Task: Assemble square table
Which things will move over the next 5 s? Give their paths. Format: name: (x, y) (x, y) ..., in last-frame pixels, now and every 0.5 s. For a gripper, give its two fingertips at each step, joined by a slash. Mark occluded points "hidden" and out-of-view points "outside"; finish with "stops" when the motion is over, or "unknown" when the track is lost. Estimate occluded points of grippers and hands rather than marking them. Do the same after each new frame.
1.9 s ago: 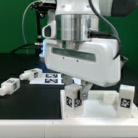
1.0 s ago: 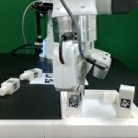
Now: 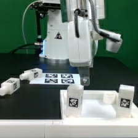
white square tabletop: (98, 107) (98, 107) (98, 107) (98, 107) (98, 107) (98, 107) (98, 107) (98, 107) (92, 104) (88, 102) (84, 100)
white table leg: (75, 102) (75, 102) (75, 102) (75, 102) (75, 102) (75, 102) (74, 102) (74, 101) (74, 100) (83, 97) (93, 94)
white table leg: (125, 102) (125, 102) (125, 102) (125, 102) (125, 102) (125, 102) (125, 102) (125, 102) (121, 98) (114, 91) (105, 84)
gripper: (89, 76)/(86, 83) (98, 69)/(103, 78) (100, 70)/(105, 80) (92, 78)/(97, 89) (85, 84)/(88, 92) (88, 89)/(90, 97) (85, 92)/(88, 101) (86, 95)/(87, 98) (80, 95)/(81, 95) (60, 93)/(62, 93) (51, 95)/(53, 95)

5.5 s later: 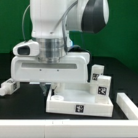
white square tabletop: (79, 98) (75, 97) (75, 98) (78, 99) (85, 101) (93, 103) (94, 103) (98, 105) (98, 107) stops
white table leg: (103, 91) (106, 83) (103, 81) (100, 81) (105, 82) hidden hidden hidden hidden (110, 85) (110, 85)
white table leg: (97, 77) (79, 73) hidden (60, 78) (65, 80) (69, 81) (69, 81) (70, 82) (70, 83) stops
gripper: (48, 96)/(50, 97) (53, 102)/(54, 101) (68, 109)/(69, 108) (69, 111)/(70, 110) (93, 112)/(93, 111) (94, 115)/(94, 114) (100, 117)/(100, 116) (103, 119)/(103, 118) (104, 120)/(101, 113) (91, 102)/(97, 96) (71, 94)/(80, 88)

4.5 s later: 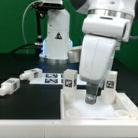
white table leg: (9, 87) (9, 87) (9, 87) (9, 87) (9, 87) (9, 87) (9, 87) (9, 87) (9, 87) (9, 86) (21, 85)
gripper: (91, 102)/(97, 96) (71, 94)/(80, 88) (56, 87)/(70, 83) (15, 76)/(40, 74) (13, 76)/(42, 76) outside/(24, 77) outside/(19, 80) outside/(17, 82) outside/(18, 88) (2, 89)/(12, 88) (17, 87)/(25, 85)

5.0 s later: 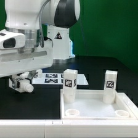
white table leg: (21, 85) (26, 84) (27, 85) (26, 86) (26, 86) (26, 86) (25, 87) stops
gripper: (17, 87)/(25, 85) (22, 87)/(27, 84) (27, 87)/(28, 84) (24, 86)/(21, 83) (28, 87)/(21, 83) (31, 87)/(22, 85) (33, 88)/(18, 83) (25, 79)/(12, 69) (23, 83)/(24, 72) (16, 80)/(26, 71) (15, 80)/(35, 76)

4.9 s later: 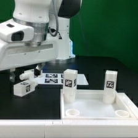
white table leg: (25, 88) (25, 88) (25, 88) (25, 88) (25, 88) (25, 88) (25, 88) (25, 88) (26, 87) (24, 77) (32, 68)
gripper: (15, 80)/(34, 76) (11, 79)/(34, 78) (13, 79)/(35, 80) (10, 77)/(30, 78) (11, 77)/(30, 79) (18, 82)/(34, 86) (16, 82)/(31, 86) (19, 85)/(33, 90) (23, 86)/(29, 88) (18, 73)/(26, 73) (26, 70)/(34, 70)

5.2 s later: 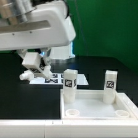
white table leg: (37, 65) (42, 67) (91, 73) (97, 75) (108, 77) (123, 81) (123, 85) (124, 91) (125, 96) (126, 100) (126, 100)
gripper: (33, 65)/(43, 65) (35, 68)/(46, 67) (85, 72)/(98, 71) (96, 74)/(109, 73) (102, 75)/(116, 75) (116, 79)/(130, 79) (125, 82)/outside (120, 86)/(133, 86) (119, 93)/(132, 94) (120, 98)/(133, 98) (115, 97)/(137, 97)

